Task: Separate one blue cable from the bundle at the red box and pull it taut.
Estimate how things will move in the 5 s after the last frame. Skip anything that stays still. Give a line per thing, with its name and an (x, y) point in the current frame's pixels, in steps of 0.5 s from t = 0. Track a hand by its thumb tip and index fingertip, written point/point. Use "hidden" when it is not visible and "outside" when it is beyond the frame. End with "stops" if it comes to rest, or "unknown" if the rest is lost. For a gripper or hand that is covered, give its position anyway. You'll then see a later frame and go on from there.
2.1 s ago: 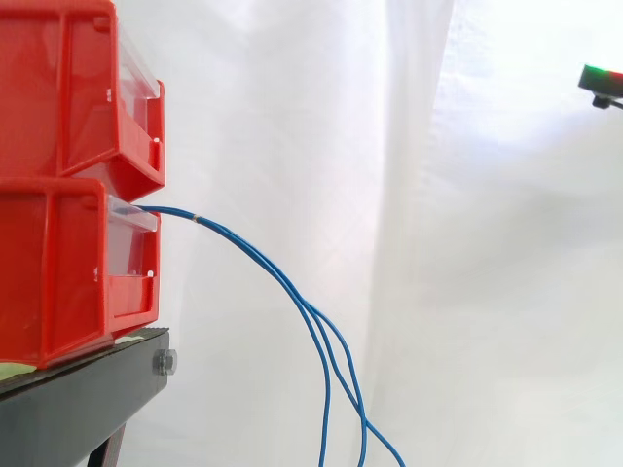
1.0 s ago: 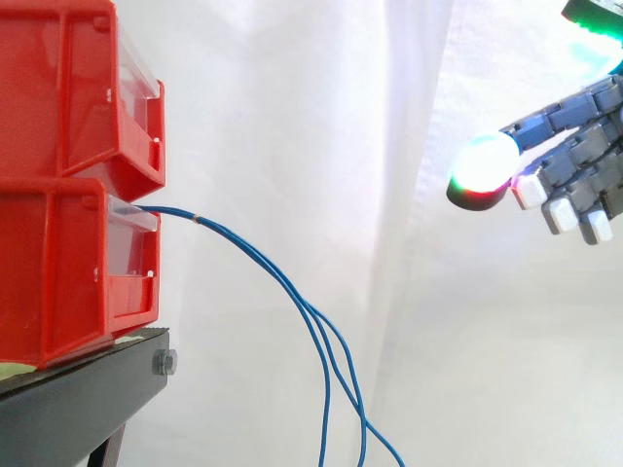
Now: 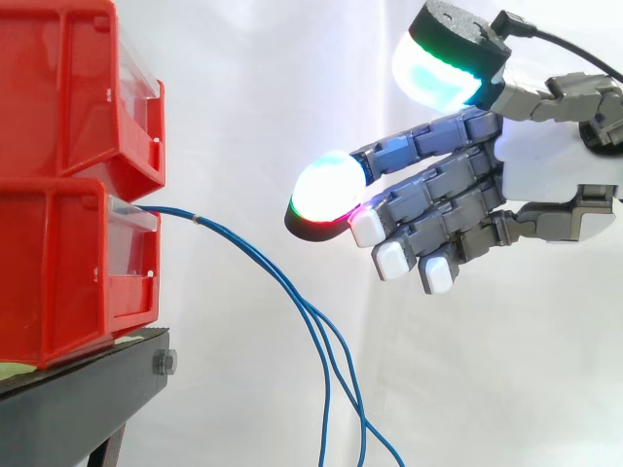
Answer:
five-fingered robot hand: (433, 79)/(327, 188) (417, 138)/(311, 243) (395, 183)/(287, 280) (378, 198)/(266, 292) (371, 209)/(246, 302) (366, 224)/(237, 313) (363, 238)/(243, 315) (359, 238)/(245, 302) (368, 223)/(244, 289) (354, 264)/(233, 325) (334, 259)/(228, 307)

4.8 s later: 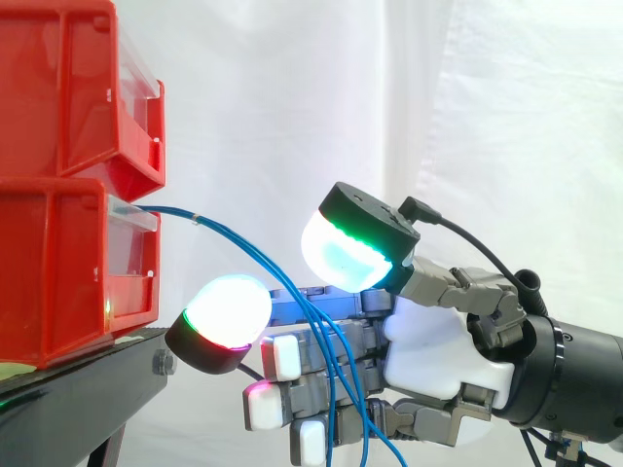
blue cable: (307, 303) (307, 302) (316, 294) (325, 287) (334, 282) (337, 282) (328, 291) (328, 293) (339, 278) (343, 266) (353, 265)
blue cable: (300, 302) (299, 302) (308, 295) (317, 288) (316, 286) (319, 287) (310, 294) (308, 296) (323, 280) (330, 264) (323, 264)
blue cable: (307, 306) (307, 306) (317, 301) (327, 297) (327, 294) (327, 294) (315, 300) (313, 301) (330, 287) (339, 272) (333, 271)
five-fingered robot hand: (341, 258)/(229, 311) (325, 262)/(228, 301) (313, 246)/(232, 285) (301, 230)/(237, 268) (298, 226)/(241, 260) (298, 210)/(243, 262) (297, 228)/(238, 272) (302, 217)/(241, 278) (305, 196)/(251, 256) (306, 193)/(258, 233) (319, 210)/(260, 235)

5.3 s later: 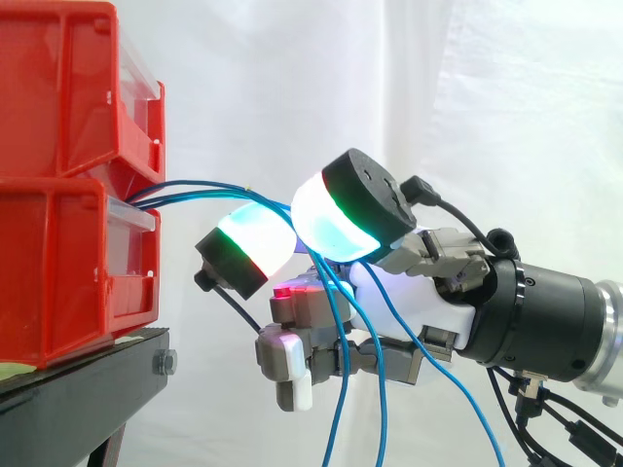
blue cable: (363, 264) (362, 267) (358, 264) (360, 265) (361, 268) (349, 274) (321, 291) (324, 293) (331, 291) (338, 303) (345, 313)
blue cable: (318, 266) (345, 265) (333, 273) (316, 282) (301, 290) (293, 301) (294, 300) (293, 300) (284, 304) stops
blue cable: (329, 271) (356, 267) (339, 276) (324, 287) (312, 295) (303, 303) (301, 310) (299, 308) stops
five-fingered robot hand: (329, 225)/(261, 237) (313, 197)/(257, 237) (308, 204)/(255, 239) (322, 218)/(257, 239) (330, 221)/(256, 239) (305, 176)/(245, 243) (292, 217)/(247, 260) (294, 219)/(249, 262) (317, 240)/(276, 287) (356, 275)/(323, 328) (390, 302)/(362, 359)

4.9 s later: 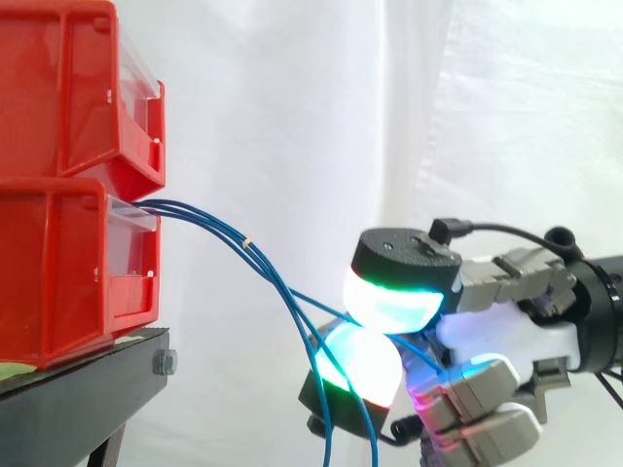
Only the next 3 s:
blue cable: (343, 316) (355, 302) (391, 228) (390, 216) stops
five-fingered robot hand: (389, 306)/(362, 363) (394, 286)/(359, 341) (439, 211)/(412, 263) (475, 198)/(453, 253) stops

